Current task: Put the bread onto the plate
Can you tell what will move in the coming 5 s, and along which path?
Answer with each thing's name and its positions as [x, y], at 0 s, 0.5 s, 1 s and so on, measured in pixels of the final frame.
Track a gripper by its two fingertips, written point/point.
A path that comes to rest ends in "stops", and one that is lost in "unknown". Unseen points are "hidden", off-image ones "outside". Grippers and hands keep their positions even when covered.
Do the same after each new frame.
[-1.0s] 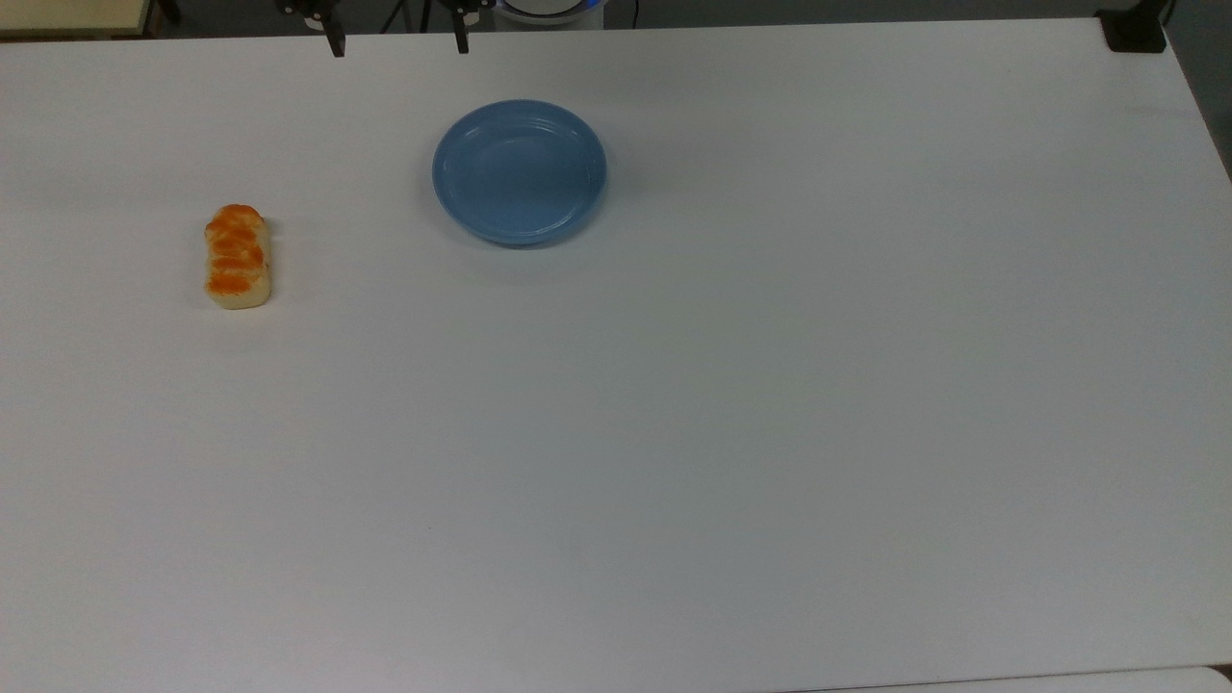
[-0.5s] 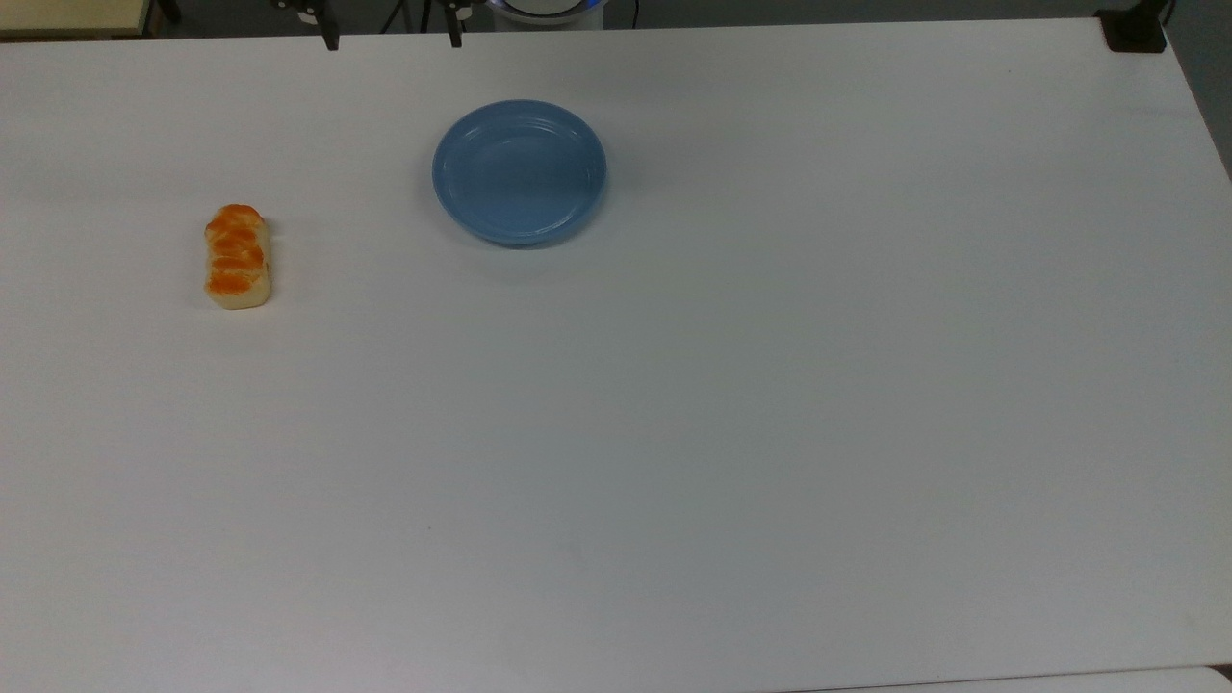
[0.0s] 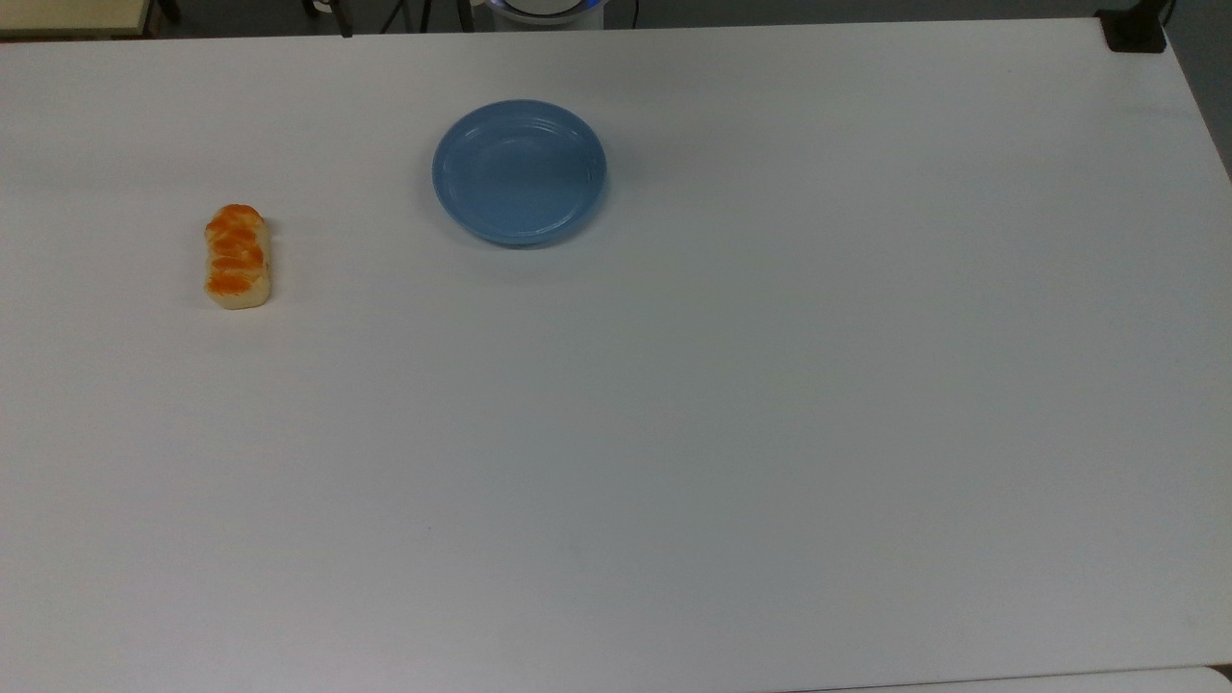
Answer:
golden bread roll: [237, 256] [237, 256] [237, 256] [237, 256] [237, 256] [237, 256] [237, 256] [243, 261] [337, 178] [500, 159] [533, 147]
black robot gripper: [346, 37]/[468, 31] outside outside [131, 135]/[243, 131] [151, 179]/[255, 175] [172, 228]/[270, 224] [191, 246]/[279, 243] [226, 248]/[262, 249] [320, 161]/[351, 163] [484, 140]/[511, 142] [518, 133]/[547, 132]

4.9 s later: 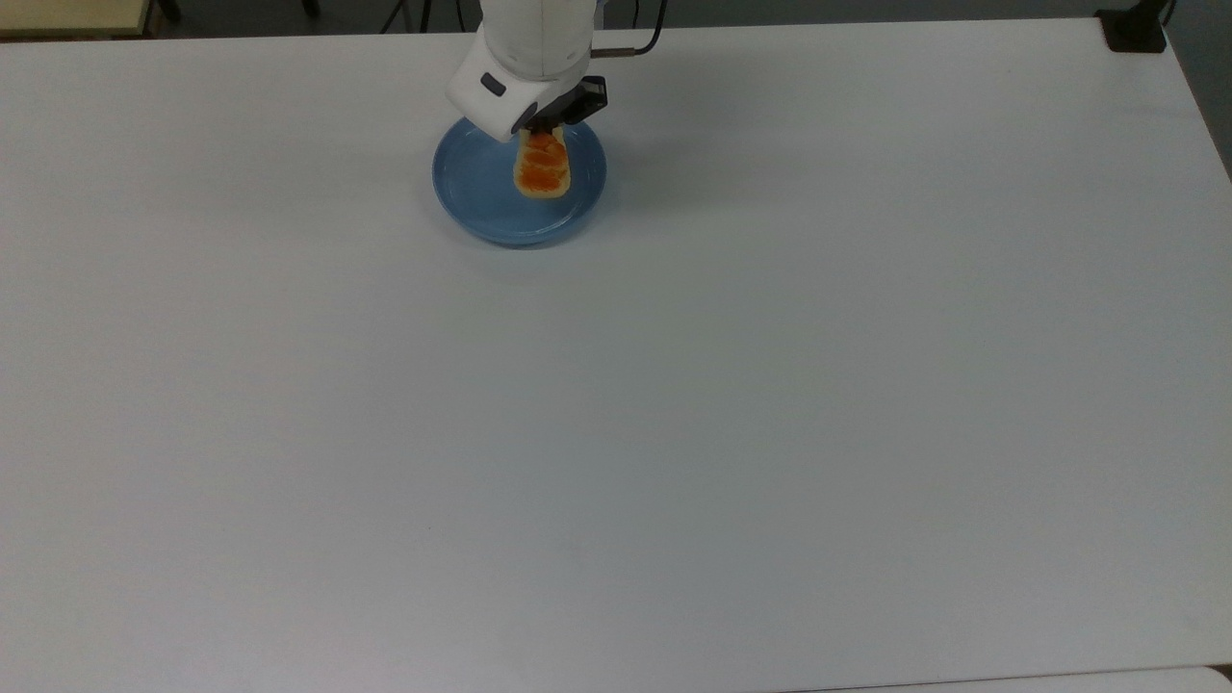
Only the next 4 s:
golden bread roll: [541, 148] [510, 145] [519, 142] [526, 137] [522, 147] [518, 164] stops
black robot gripper: [526, 133]/[554, 133] [494, 133]/[523, 131] [477, 133]/[536, 131] [462, 134]/[541, 133] [438, 142]/[523, 144] [401, 150]/[489, 155] [359, 145]/[459, 156] [278, 34]/[391, 50] outside

